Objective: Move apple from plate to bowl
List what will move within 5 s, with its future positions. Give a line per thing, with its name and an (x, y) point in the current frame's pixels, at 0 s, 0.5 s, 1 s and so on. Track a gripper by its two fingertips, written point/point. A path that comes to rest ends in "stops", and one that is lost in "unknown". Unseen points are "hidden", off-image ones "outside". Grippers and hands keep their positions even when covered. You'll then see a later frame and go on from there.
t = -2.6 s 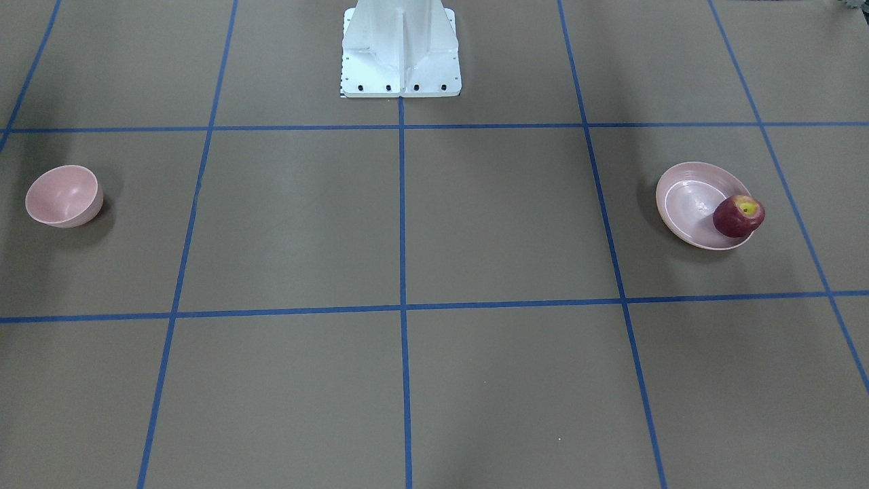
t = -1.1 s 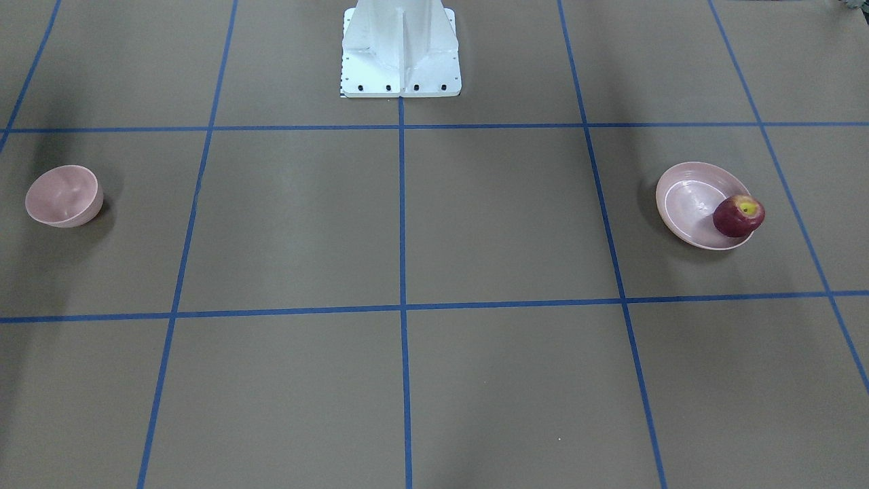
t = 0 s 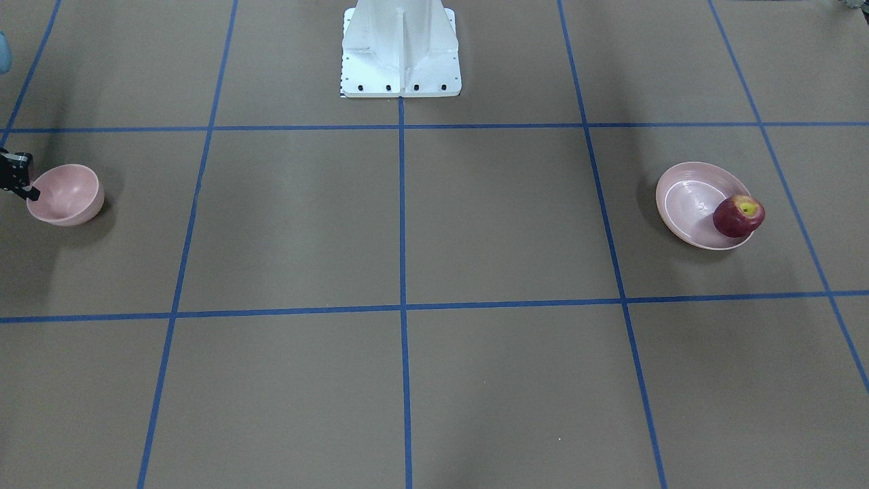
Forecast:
small pink bowl: (65, 196) (89, 203) (184, 211) (291, 220) (368, 224) (381, 220) (394, 216) (405, 213) stops
robot's left gripper: outside outside outside outside outside outside outside outside outside/(855, 175) (827, 209)/(778, 195) (795, 217)/(746, 205)
robot's right gripper: (44, 198)/(35, 199) (62, 207)/(61, 207) (137, 230)/(135, 230) (261, 237)/(259, 237) (354, 218)/(352, 218) (379, 208)/(376, 208) (393, 210)/(360, 207) (353, 234)/(302, 229) (209, 275)/(150, 277) (23, 264)/outside outside

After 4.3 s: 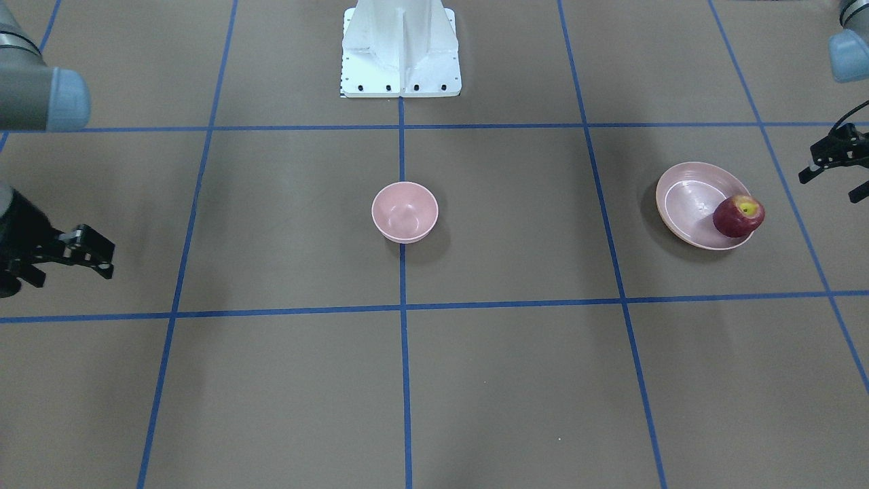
red apple: (739, 216) (739, 216) (739, 216) (739, 216) (740, 216) (735, 214) (727, 212) (713, 207) (669, 203) (585, 207) (505, 204)
robot's left gripper: (852, 200)/(805, 181) (811, 215)/(762, 203) (779, 220)/(730, 208) (768, 221)/(721, 209) (768, 223)/(722, 212) (760, 222)/(715, 211) (748, 224)/(710, 213) (726, 214)/(689, 200) (691, 209)/(654, 197) (606, 214)/(568, 206) (515, 197)/(476, 194)
robot's right gripper: (116, 275)/(53, 282) outside outside stops

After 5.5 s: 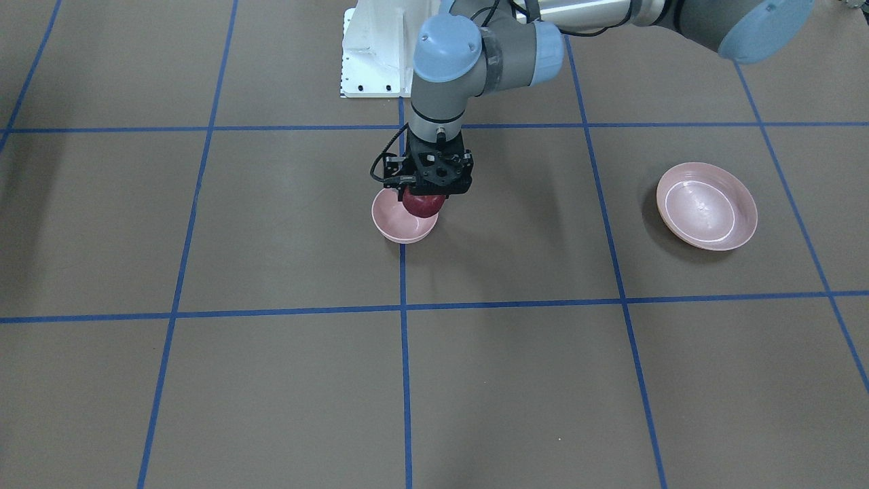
red apple: (424, 198) (418, 203) (411, 207) (405, 211) stops
robot's left gripper: (444, 195)/(403, 197) (422, 199)/(382, 201) (425, 198)/(379, 199) (426, 193)/(379, 193) (509, 179)/(460, 173) (663, 180)/(611, 169) (832, 177)/(775, 166) outside/(867, 138) outside outside outside

